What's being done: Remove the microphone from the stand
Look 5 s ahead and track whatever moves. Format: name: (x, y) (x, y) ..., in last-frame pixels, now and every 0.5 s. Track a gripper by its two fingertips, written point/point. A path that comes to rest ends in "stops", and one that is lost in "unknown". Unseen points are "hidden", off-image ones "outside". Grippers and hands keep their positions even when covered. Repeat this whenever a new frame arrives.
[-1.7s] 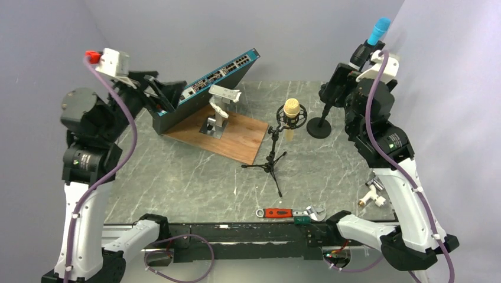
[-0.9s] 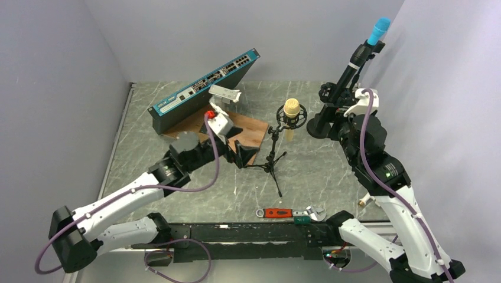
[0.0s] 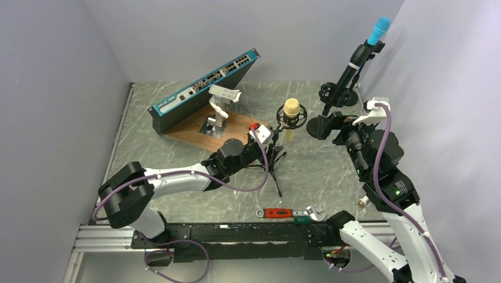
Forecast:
cream yellow microphone: (291, 117) (285, 117) (280, 117) (264, 126) (246, 134) (235, 135) (231, 134) (229, 132) (227, 130) (223, 117) (234, 93)
black tripod stand with shock mount: (277, 145) (269, 143) (261, 142) (248, 150) (234, 159) (225, 160) stops
robot's left gripper: (272, 135)/(283, 146) (279, 137)/(280, 138) (271, 135)/(273, 137) (251, 146)/(252, 148) (236, 157)/(237, 159) (228, 159)/(230, 161) stops
robot's right gripper: (319, 115)/(348, 115) (315, 115)/(343, 115) (312, 115)/(340, 115) (304, 116)/(331, 114) (281, 117)/(304, 112) (245, 142)/(265, 124) (226, 133)/(247, 115) (220, 135)/(239, 120) (220, 131)/(232, 121) (212, 113)/(225, 103) (217, 84)/(232, 75)

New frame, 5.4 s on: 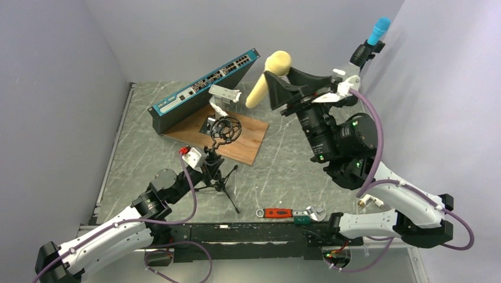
cream yellow microphone: (268, 76) (289, 117) (299, 161) (296, 173) (293, 178) stops
black tripod stand with shock mount: (219, 158) (209, 153) (205, 152) (206, 152) (209, 156) (209, 156) (209, 156) (209, 156) (209, 156) (208, 155) (208, 151)
robot's left gripper: (221, 156)/(223, 158) (208, 151)/(210, 152) (205, 149)/(207, 150) (201, 155)/(209, 157) (194, 157)/(212, 163) (183, 155)/(203, 160) (194, 175)/(211, 174) (201, 178)/(212, 176) (207, 179)/(215, 176) (210, 176)/(213, 175) (218, 172)/(217, 170)
robot's right gripper: (267, 70)/(284, 65) (274, 113)/(289, 110) (283, 145)/(294, 141) (278, 160)/(288, 154) (276, 168)/(285, 161) (274, 168)/(283, 162) (269, 170)/(286, 159) (242, 135)/(260, 127) (215, 123)/(229, 124) (211, 127)/(218, 129) (214, 124)/(216, 124)

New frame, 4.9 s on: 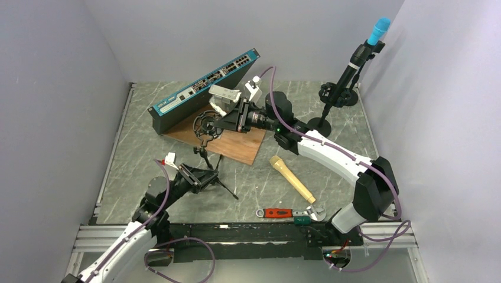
robot's left gripper: (217, 173)/(217, 171) (216, 173)/(215, 171) (210, 183)/(216, 172) (199, 169)/(216, 171) (202, 173)/(212, 174) (207, 172)/(212, 172) (206, 171)/(214, 170) (214, 171)/(215, 170) (214, 173)/(214, 172) (213, 182)/(213, 171) (190, 170)/(203, 162)
robot's right gripper: (214, 125)/(216, 125) (211, 121)/(213, 122) (215, 127)/(217, 128) (216, 128)/(218, 128) (218, 126)/(221, 127) (221, 125)/(223, 125) (222, 124)/(224, 124) (222, 124)/(225, 125) (226, 129)/(228, 129) (225, 129)/(228, 129) (222, 135)/(229, 135)

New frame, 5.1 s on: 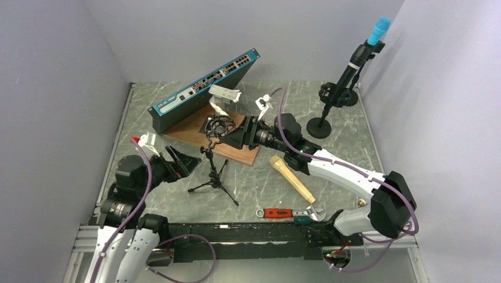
black tripod stand with shock mount: (215, 156) (215, 156) (217, 164) (217, 164) (217, 164) (207, 166) (181, 169) (167, 174) (164, 176) stops
robot's left gripper: (184, 164)/(200, 159) (191, 137)/(206, 139) (201, 167)/(213, 167) (195, 153)/(210, 156) (176, 151)/(196, 157) (164, 157)/(187, 164) (156, 162)/(180, 168) (144, 160)/(170, 161) (151, 164)/(174, 157) (164, 173)/(182, 160) (187, 160)/(203, 154)
robot's right gripper: (220, 138)/(230, 137) (223, 140)/(236, 136) (227, 139)/(240, 135) (229, 155)/(245, 147) (222, 189)/(235, 174) (218, 197)/(227, 185) (203, 191)/(204, 189) (188, 191)/(193, 180) (198, 185)/(209, 166) (206, 187)/(218, 168) (215, 173)/(229, 156)

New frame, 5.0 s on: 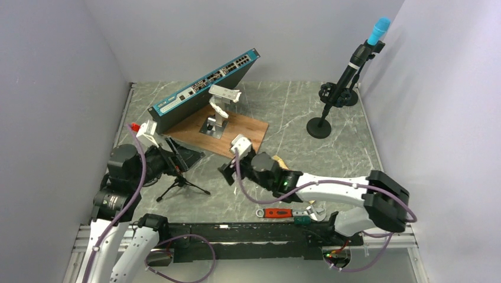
black microphone: (345, 81) (345, 81) (345, 81) (345, 81) (346, 80) (357, 57) (323, 52) (276, 110) (263, 166) (272, 181) (274, 183)
robot's left gripper: (189, 156)/(203, 153) (194, 147)/(208, 155) (187, 148)/(204, 160) (184, 152)/(201, 164) (182, 154)/(200, 166) (184, 153)/(201, 164) (185, 150)/(202, 160) stops
robot's right gripper: (218, 167)/(234, 151) (288, 109)/(312, 111) (318, 88)/(343, 97) (346, 61)/(373, 74) (343, 70)/(360, 78) (358, 47)/(367, 50) (333, 10)/(342, 8) (253, 131)/(259, 128) (252, 171)/(258, 166) (264, 180)/(270, 175) (264, 182)/(270, 176)

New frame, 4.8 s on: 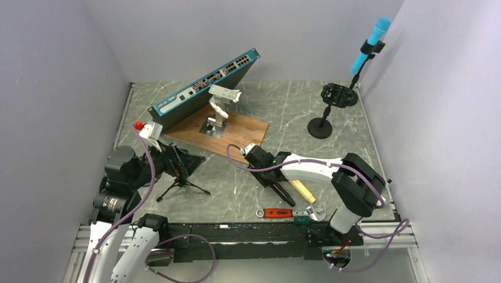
black round-base stand with shock mount: (326, 110) (326, 110) (326, 110) (326, 110) (326, 110) (325, 110) (319, 109) (307, 110) (286, 114) (271, 123) (249, 153)
robot's left gripper: (188, 151)/(204, 156) (188, 152)/(204, 158) (188, 154)/(204, 160) (186, 157)/(203, 163) (183, 158)/(201, 166) (183, 158)/(201, 166) (198, 158)/(211, 161) (219, 163)/(231, 167) (217, 155)/(230, 162) (193, 146)/(208, 154) (195, 146)/(212, 153)
robot's right gripper: (264, 181)/(270, 175) (262, 183)/(272, 174) (256, 139)/(275, 130) (316, 95)/(342, 100) (349, 80)/(375, 92) (345, 85)/(368, 95) (344, 92)/(352, 95) (327, 92)/(332, 93) (308, 94)/(313, 93) (286, 97)/(291, 95) (267, 124)/(271, 120)

